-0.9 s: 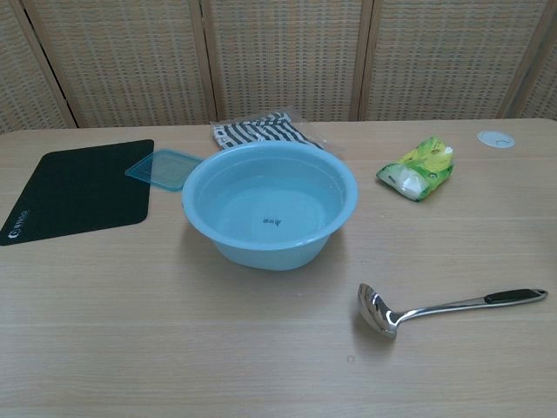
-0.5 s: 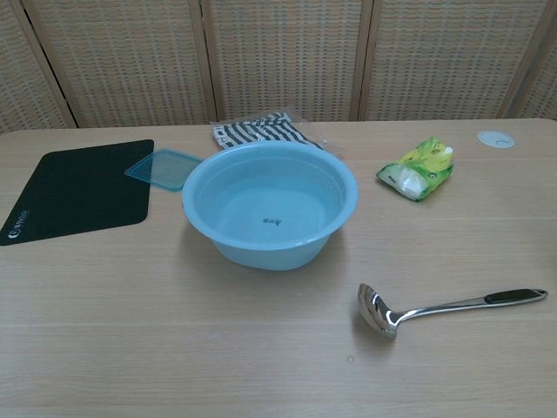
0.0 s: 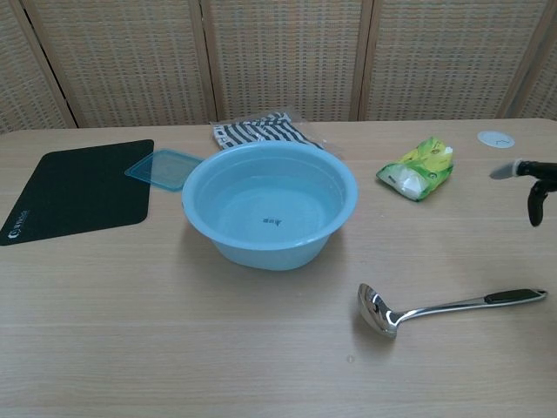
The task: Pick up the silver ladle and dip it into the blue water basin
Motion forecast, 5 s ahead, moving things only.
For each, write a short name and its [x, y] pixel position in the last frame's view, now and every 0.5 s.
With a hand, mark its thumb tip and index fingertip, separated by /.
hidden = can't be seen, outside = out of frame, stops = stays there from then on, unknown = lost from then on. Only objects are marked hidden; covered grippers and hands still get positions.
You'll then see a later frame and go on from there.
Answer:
silver ladle: [440, 308] [440, 308] [440, 308] [440, 308] [440, 309] [439, 307] [438, 310] [476, 287] [483, 245] [428, 173] [363, 142]
right robot hand: [535, 225]/[491, 176] [516, 282]/[471, 246] [508, 306]/[480, 281] [498, 311]/[480, 292] [498, 311]/[488, 296] [494, 306]/[485, 293] [506, 301]/[498, 289] [538, 278]/[535, 262] [552, 231]/[547, 217] [503, 152]/[492, 140] [422, 116]/[414, 105]

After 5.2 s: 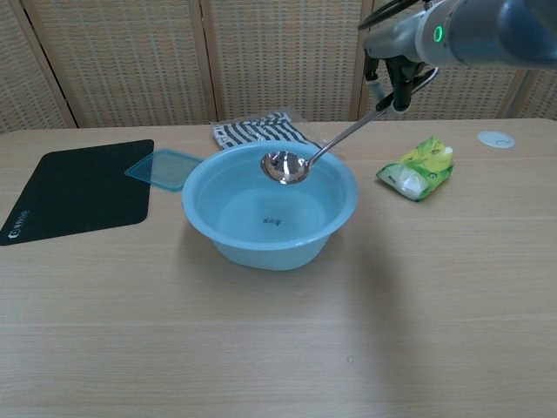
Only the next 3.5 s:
silver ladle: [337, 140] [318, 155] [311, 168] [299, 179] [302, 198] [315, 197] [320, 182] [313, 163]
right robot hand: [388, 113]/[381, 102] [360, 118]/[354, 107] [343, 124]/[336, 115] [325, 140]/[318, 133] [336, 158]/[328, 149] [359, 157]/[350, 148] [367, 142]/[358, 132] [365, 127]/[357, 117]

